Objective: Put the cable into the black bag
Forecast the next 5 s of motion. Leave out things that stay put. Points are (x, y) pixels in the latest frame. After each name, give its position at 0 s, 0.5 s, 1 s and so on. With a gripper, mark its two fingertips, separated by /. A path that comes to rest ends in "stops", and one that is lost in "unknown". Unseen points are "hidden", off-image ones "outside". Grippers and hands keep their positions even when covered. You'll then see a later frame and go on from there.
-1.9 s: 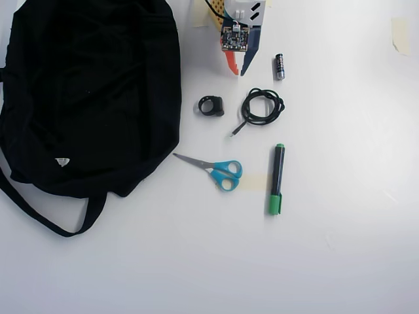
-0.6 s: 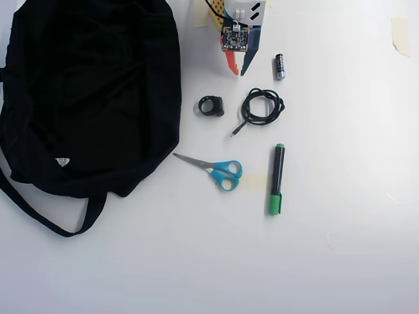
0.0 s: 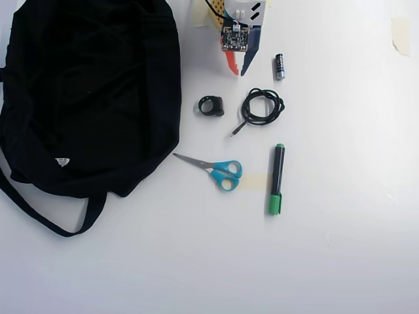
orange and blue gripper: (237, 75)/(242, 76) (240, 83)/(245, 84) (252, 101)/(257, 103) (250, 142)/(256, 143) (251, 165)/(258, 167) (255, 168)/(263, 170) (261, 166)/(268, 167) (264, 137)/(271, 138) (265, 96)/(271, 95) (259, 79)/(265, 79) (255, 78)/(261, 76)

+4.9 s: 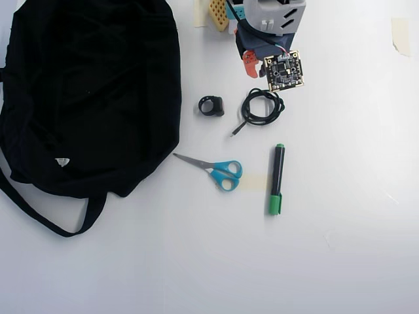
orange and blue gripper: (255, 78)/(261, 77) (254, 78)/(261, 73) (238, 91)/(263, 72) (228, 105)/(267, 74) (239, 115)/(277, 82) (249, 105)/(285, 76) (243, 111)/(279, 81) (242, 119)/(275, 90) (236, 120)/(268, 93) (233, 118)/(266, 93) (231, 119)/(264, 97)

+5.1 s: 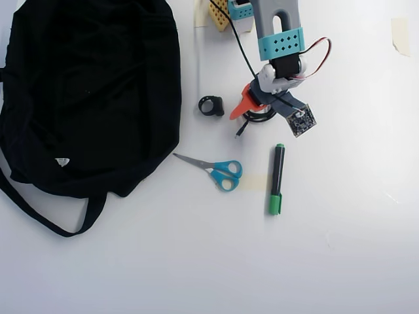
coiled black cable: (259, 107) (259, 107) (260, 105) (272, 99) (278, 97) (282, 95) (286, 94) (285, 77) (279, 69) (225, 78) (155, 73)
orange and blue gripper: (230, 119)/(263, 97) (230, 122)/(263, 100) (240, 117)/(263, 100) (257, 106)/(264, 100) (263, 102)/(267, 99) (266, 100)/(270, 97) (270, 99)/(274, 96) (267, 80)/(272, 78) (259, 80)/(264, 77) (203, 79)/(208, 80) (137, 65)/(143, 69)

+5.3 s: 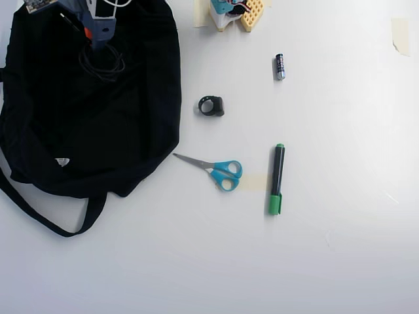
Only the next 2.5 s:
coiled black cable: (99, 59) (102, 75) stops
orange and blue gripper: (89, 44)/(94, 49) (120, 65)/(125, 69) (212, 63)/(217, 65) (223, 67)/(228, 68) (226, 72)/(230, 73) (223, 73)/(227, 75)

